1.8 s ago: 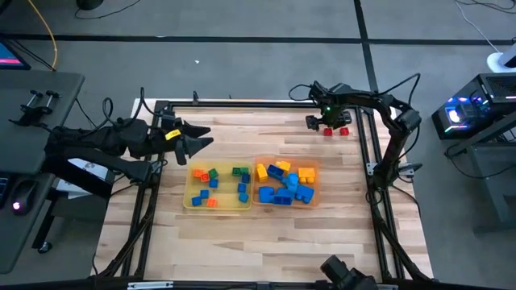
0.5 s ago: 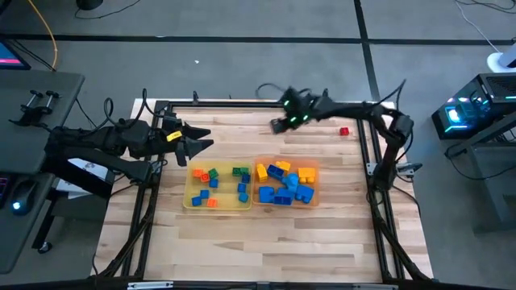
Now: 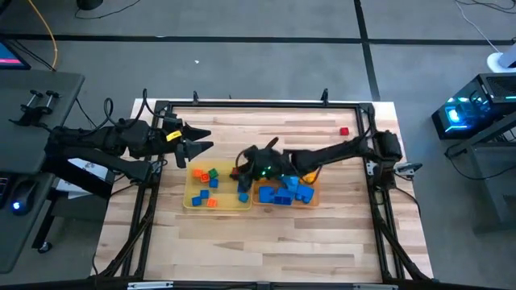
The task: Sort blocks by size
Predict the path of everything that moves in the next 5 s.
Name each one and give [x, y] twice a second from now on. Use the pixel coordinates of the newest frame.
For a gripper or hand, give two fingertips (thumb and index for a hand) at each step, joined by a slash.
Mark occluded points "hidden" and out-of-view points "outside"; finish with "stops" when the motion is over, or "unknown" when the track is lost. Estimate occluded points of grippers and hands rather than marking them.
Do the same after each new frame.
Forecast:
small red block: [235, 172] [218, 204] stops
small red block: [344, 131] hidden [344, 131] [344, 131] [344, 131] [341, 132] [335, 134] [329, 136] hidden hidden hidden
robot's left gripper: [211, 133]/[214, 142] [212, 137]/[214, 147] [211, 135]/[214, 146] [211, 134]/[214, 143] [211, 134]/[214, 143] [211, 134]/[214, 144] [211, 135]/[214, 144] [212, 138]/[214, 147] [212, 138]/[214, 147] [215, 139]/[217, 149] [200, 136]/[200, 149]
robot's right gripper: [231, 173]/[235, 169] [243, 155]/[251, 144] [326, 130]/[339, 127] [336, 127]/[349, 127] [337, 131]/[350, 129] [337, 135]/[348, 132] [322, 138]/[333, 137] [322, 139]/[332, 137] [322, 138]/[328, 136] [270, 137]/[274, 134] [228, 179]/[232, 172]

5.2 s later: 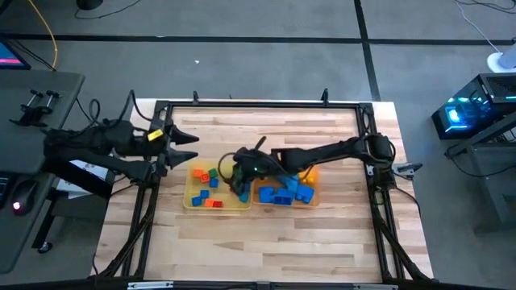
robot's left gripper: [199, 139]/[198, 152] [207, 147]/[207, 152] [204, 140]/[204, 140] [206, 143]/[206, 143] [206, 143]/[206, 143] [204, 148]/[204, 148] stops
robot's right gripper: [224, 180]/[233, 167] [263, 158]/[268, 147] [309, 143]/[309, 143] [303, 155]/[303, 155] [313, 159]/[313, 159] [314, 169]/[314, 169] [320, 168]/[320, 168] [326, 161]/[326, 161] stops

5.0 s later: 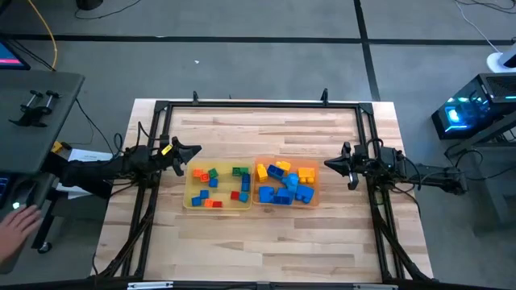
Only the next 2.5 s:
human hand: [3, 222]/[24, 206] [10, 230]/[36, 223] [2, 210]/[26, 200] [1, 203]/[20, 187] stops

